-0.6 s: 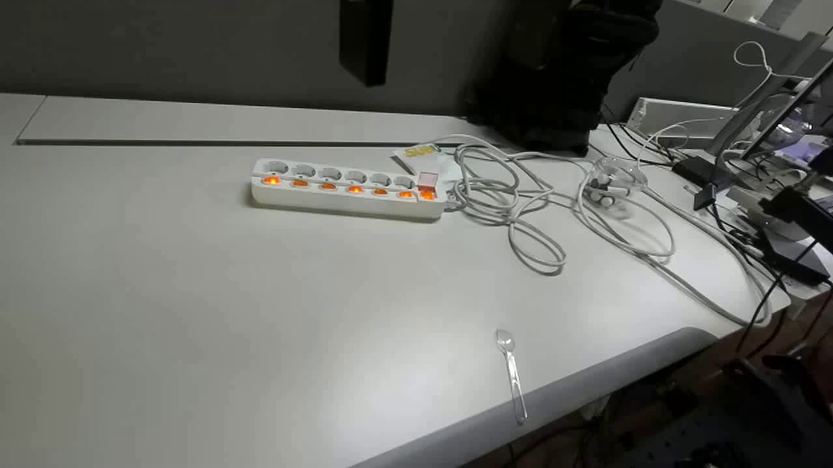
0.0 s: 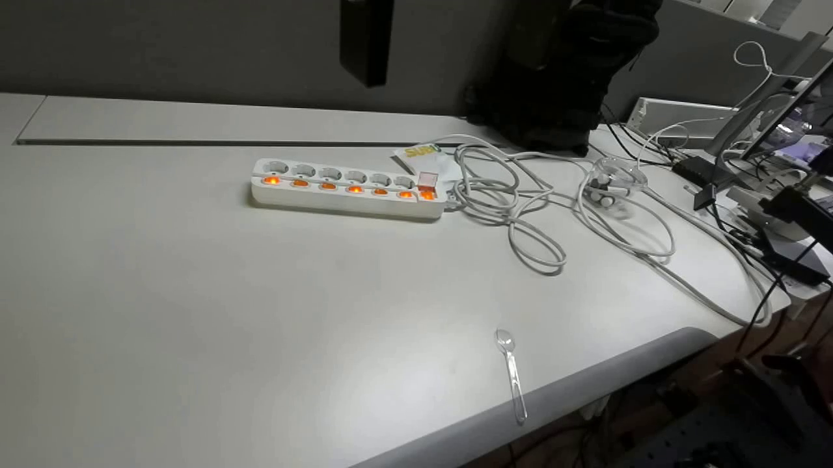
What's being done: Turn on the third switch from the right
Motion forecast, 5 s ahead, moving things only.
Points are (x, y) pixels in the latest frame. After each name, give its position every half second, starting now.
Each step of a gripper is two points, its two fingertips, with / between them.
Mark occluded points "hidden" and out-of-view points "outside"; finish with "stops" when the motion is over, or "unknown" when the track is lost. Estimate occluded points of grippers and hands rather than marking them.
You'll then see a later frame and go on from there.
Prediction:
black robot gripper: (372, 81)/(523, 86) (398, 85)/(501, 90) (424, 90)/(480, 94) (445, 97)/(456, 99) (403, 120)/(408, 121) (401, 125)/(406, 127) (405, 153)/(411, 154) (390, 168)/(395, 169) (379, 182)/(384, 182) (379, 194)/(384, 194) (378, 193)/(383, 193)

